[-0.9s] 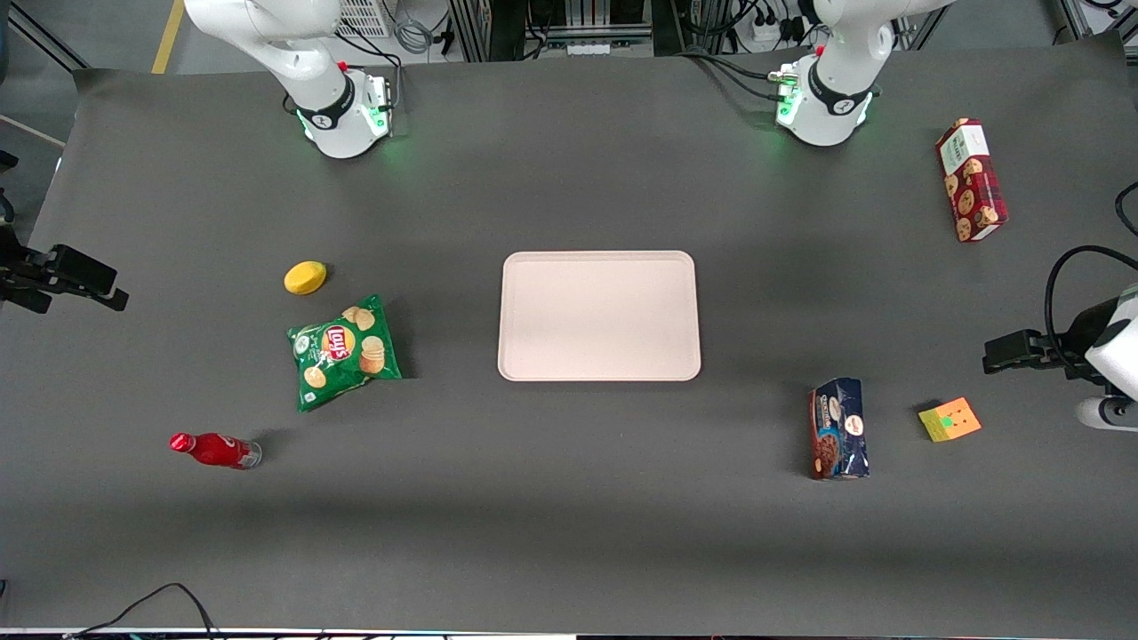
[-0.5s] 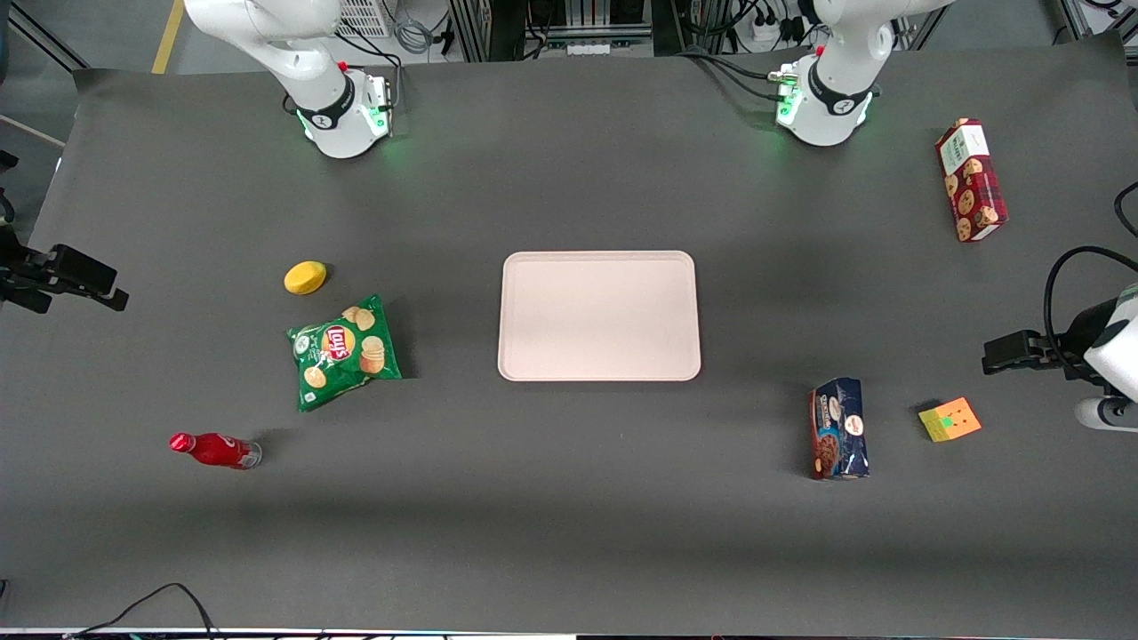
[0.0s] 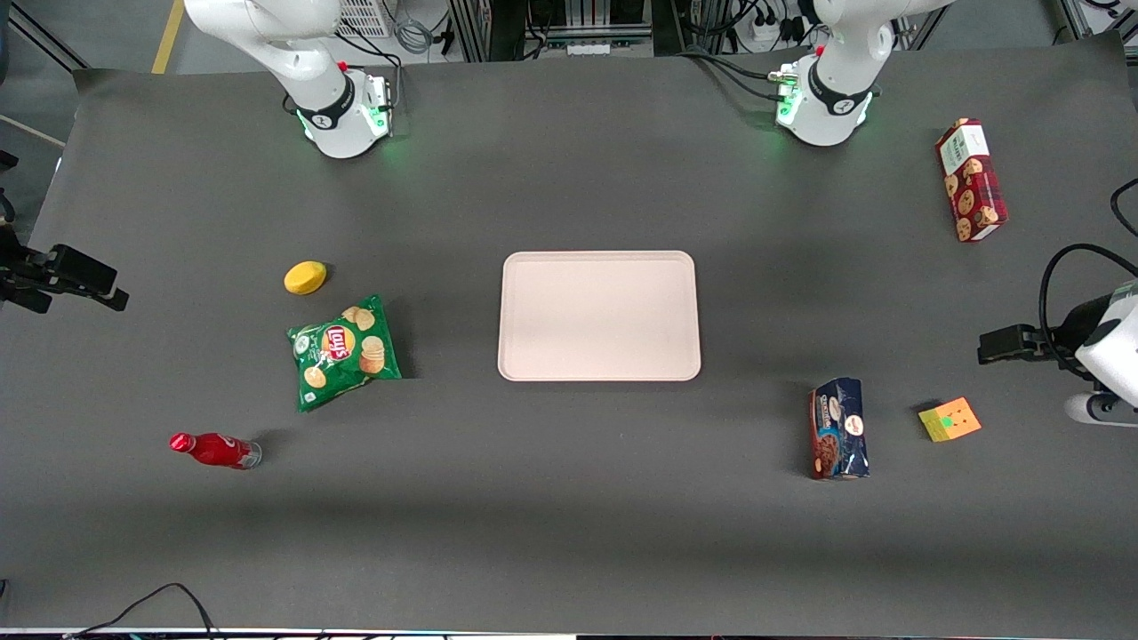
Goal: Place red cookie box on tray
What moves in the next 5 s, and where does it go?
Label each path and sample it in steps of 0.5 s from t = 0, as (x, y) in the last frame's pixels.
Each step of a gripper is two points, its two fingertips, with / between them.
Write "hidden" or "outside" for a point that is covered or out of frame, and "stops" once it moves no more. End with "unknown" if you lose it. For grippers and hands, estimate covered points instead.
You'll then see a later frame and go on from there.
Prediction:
red cookie box: (971, 180) (971, 180) (971, 180) (971, 180) (971, 180) (971, 180) (971, 180) (972, 180) (975, 189) (947, 222) (834, 239)
gripper: (983, 356)/(1056, 360) (984, 333)/(1055, 336) (999, 308)/(1064, 311) (970, 232)/(1023, 234) (986, 190)/(1037, 194) (977, 178)/(1025, 180) (965, 186)/(1010, 188) (962, 189)/(987, 189) (970, 196)/(983, 196) (951, 238)/(965, 240) (839, 255)/(856, 255)

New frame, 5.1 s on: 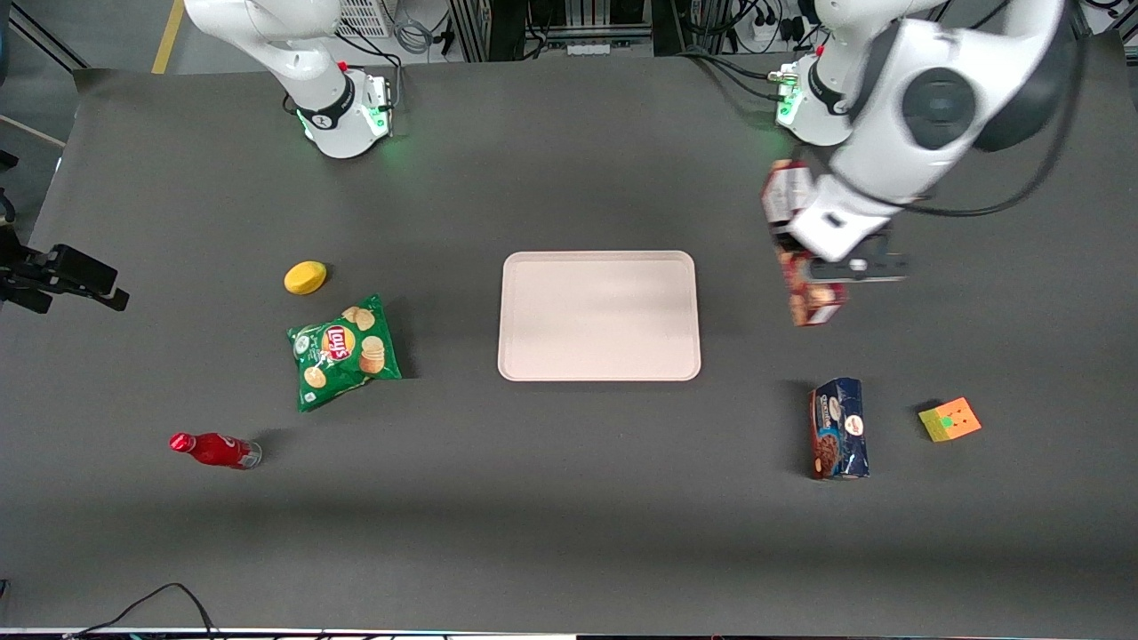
red cookie box: (804, 244) (705, 286) (673, 310) stops
gripper: (787, 256)/(803, 255) (694, 296)/(708, 295) (667, 323)/(680, 322) (669, 327)/(682, 326) (665, 324)/(678, 324) (662, 322)/(678, 322) (644, 328)/(692, 327) (678, 352)/(731, 347) (833, 331)/(897, 326) (940, 254)/(1014, 248) (944, 215)/(1020, 209)

